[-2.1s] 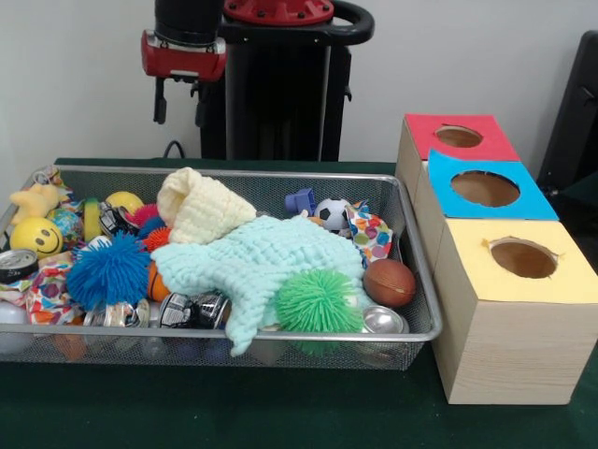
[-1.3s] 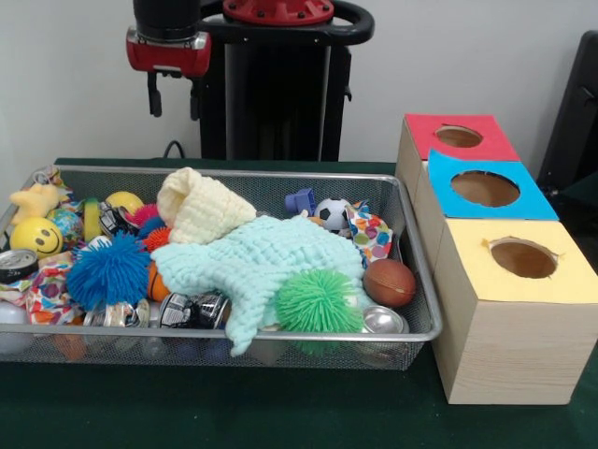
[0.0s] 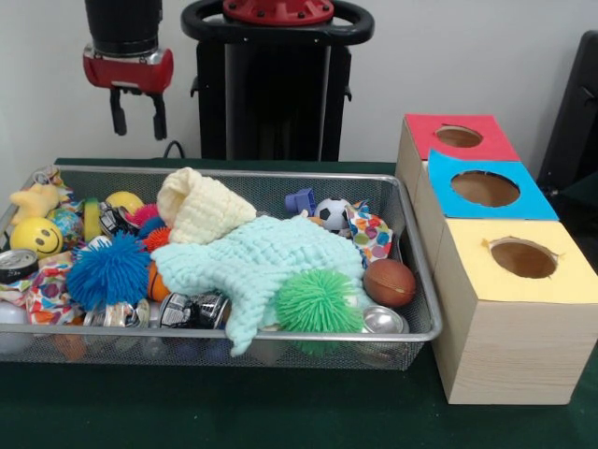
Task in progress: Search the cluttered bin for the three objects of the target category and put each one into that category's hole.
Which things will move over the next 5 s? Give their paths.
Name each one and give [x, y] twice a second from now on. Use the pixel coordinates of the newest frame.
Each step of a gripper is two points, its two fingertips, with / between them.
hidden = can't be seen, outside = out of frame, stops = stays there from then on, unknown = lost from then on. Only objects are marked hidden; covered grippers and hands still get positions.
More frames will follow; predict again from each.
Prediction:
yellow-green sponge: [92, 220] [92, 220] [92, 220] [92, 220] [92, 220] [92, 220] [91, 220] [91, 221] [103, 218] stops
plain yellow ball: [123, 210] [123, 210] [123, 210] [123, 210] [123, 210] [123, 210] [123, 212] [123, 214] [135, 211] stops
gripper: [151, 136]/[122, 133] [125, 145]/[94, 141] [117, 182]/[83, 178] [115, 203]/[81, 198] [109, 207]/[76, 201] [99, 197]/[66, 191] [101, 198]/[70, 191] [94, 220]/[63, 214] [77, 220]/[77, 220] [73, 216]/[73, 216] [74, 198]/[74, 198]

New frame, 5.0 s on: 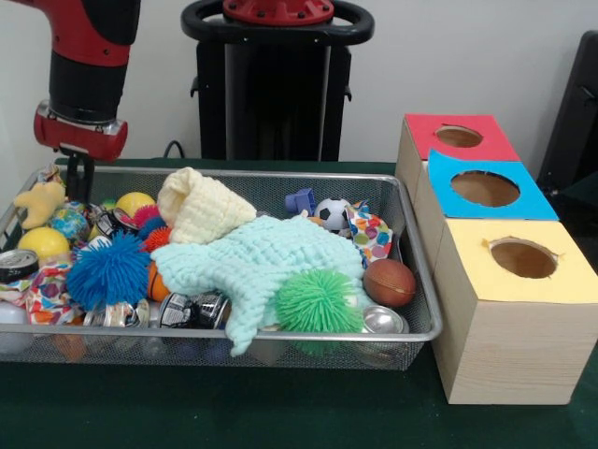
gripper: [74, 196]/[74, 196] [82, 189]/[69, 186] [90, 194]/[60, 186] [109, 209]/[80, 202] [105, 215]/[76, 209] [103, 213]/[74, 206] [88, 206]/[58, 199] [92, 212]/[63, 205] [95, 217]/[65, 211] [70, 213]/[68, 213] [62, 211]/[62, 211]

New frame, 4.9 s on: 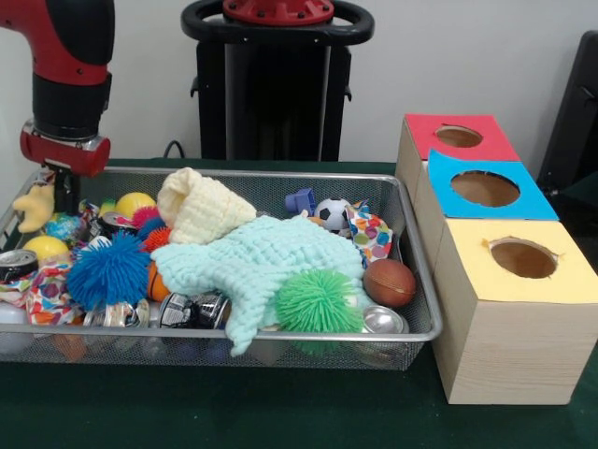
gripper: [63, 212]/[63, 212] [69, 211]/[60, 209] [86, 216]/[57, 209] [67, 212]/[67, 212] [61, 210]/[61, 210] [49, 201]/[49, 201] [38, 195]/[29, 193] [48, 202]/[17, 194] [64, 212]/[33, 205] [88, 223]/[58, 218] [88, 232]/[88, 232]

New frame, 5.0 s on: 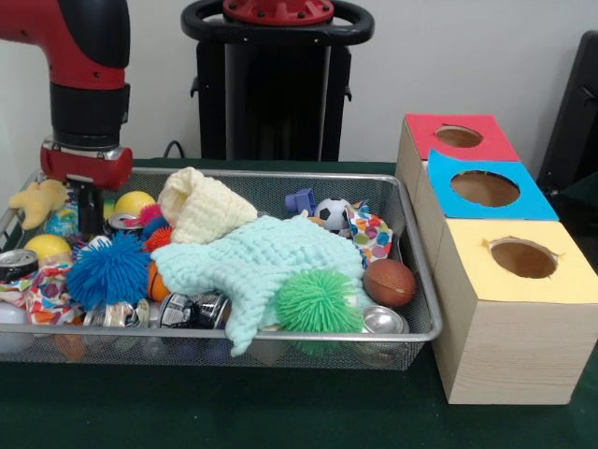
gripper: [89, 233]/[89, 233] [93, 229]/[75, 226] [85, 218]/[52, 212] [89, 218]/[57, 211] [102, 223]/[71, 218] [102, 223]/[71, 217] [100, 222]/[69, 216] [81, 215]/[51, 208] [75, 210]/[45, 204] [78, 212]/[49, 206] [85, 216]/[56, 210]

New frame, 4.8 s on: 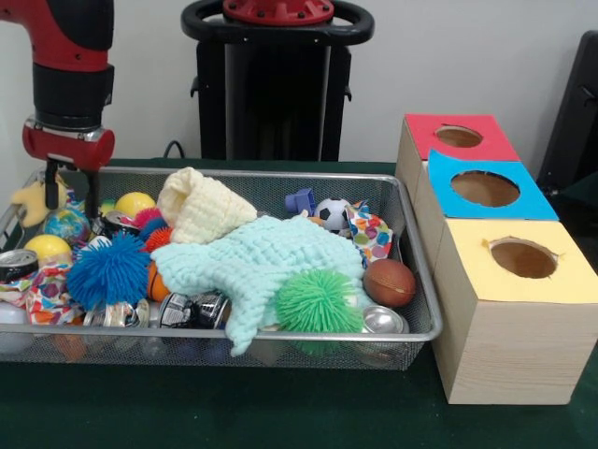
gripper: [84, 215]/[54, 208] [85, 218]/[56, 212] [59, 216]/[59, 216] [59, 216]/[59, 216] [61, 216]/[61, 216] [62, 215]/[62, 215] [68, 213]/[43, 208] [65, 214]/[36, 207] [75, 220]/[46, 214] stops

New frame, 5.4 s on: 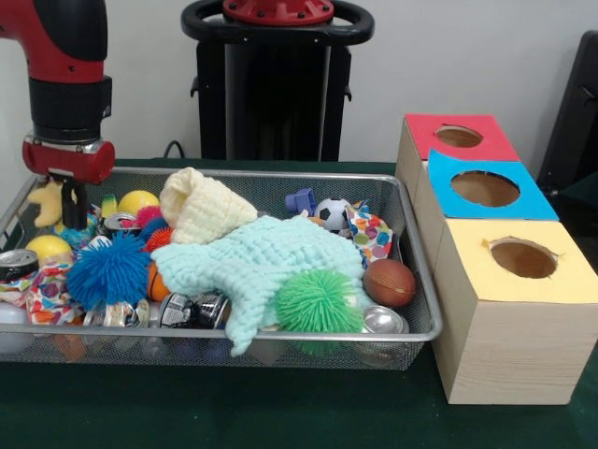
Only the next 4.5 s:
gripper: [74, 227]/[72, 227] [79, 231]/[79, 231] [78, 230]/[78, 230] [71, 223]/[71, 223] [73, 219]/[47, 214] [68, 218]/[38, 212] [69, 219]/[40, 213] [85, 222]/[56, 217] [99, 217]/[70, 214] [99, 212]/[70, 208]

